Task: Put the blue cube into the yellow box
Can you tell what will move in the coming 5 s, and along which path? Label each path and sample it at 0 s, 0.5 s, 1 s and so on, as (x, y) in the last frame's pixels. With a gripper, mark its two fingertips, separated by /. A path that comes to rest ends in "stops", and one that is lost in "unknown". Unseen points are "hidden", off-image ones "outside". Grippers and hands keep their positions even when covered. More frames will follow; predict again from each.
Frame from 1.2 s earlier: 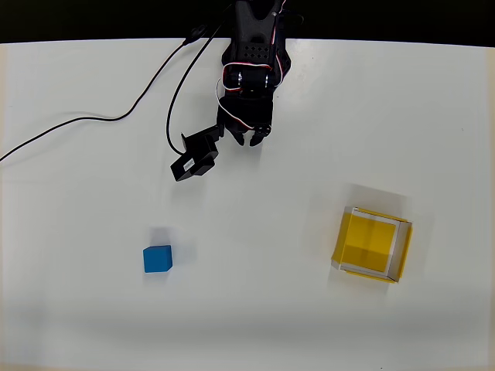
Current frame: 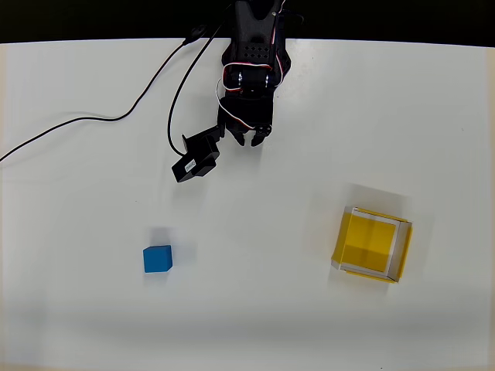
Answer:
blue cube: (158, 259) (158, 259) (158, 259) (158, 259) (158, 259) (158, 259) (155, 258) (152, 256) (192, 253) (286, 247) (360, 245)
gripper: (243, 144)/(247, 144) (243, 144)/(246, 144) (243, 147)/(246, 147) (194, 192)/(218, 201) (140, 213)/(175, 236) (127, 236)/(162, 258) (131, 261)/(166, 280) (136, 264)/(156, 274) (161, 275)/(182, 283) (282, 284)/(308, 280) (360, 268)/(382, 256)

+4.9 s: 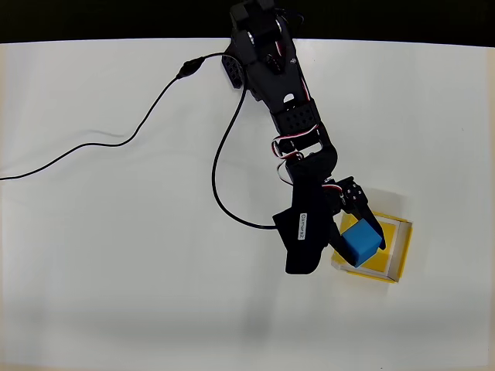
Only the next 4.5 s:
blue cube: (360, 243) (358, 252) (358, 258) (366, 252) (375, 246) (381, 241) stops
gripper: (357, 267)/(380, 255) (357, 286)/(379, 275) (355, 276)/(377, 266) (366, 268)/(386, 257) (367, 269)/(394, 254) (342, 288)/(356, 282) (263, 241)/(277, 241) (238, 186)/(249, 187) (243, 147)/(252, 148) (243, 144)/(252, 145)

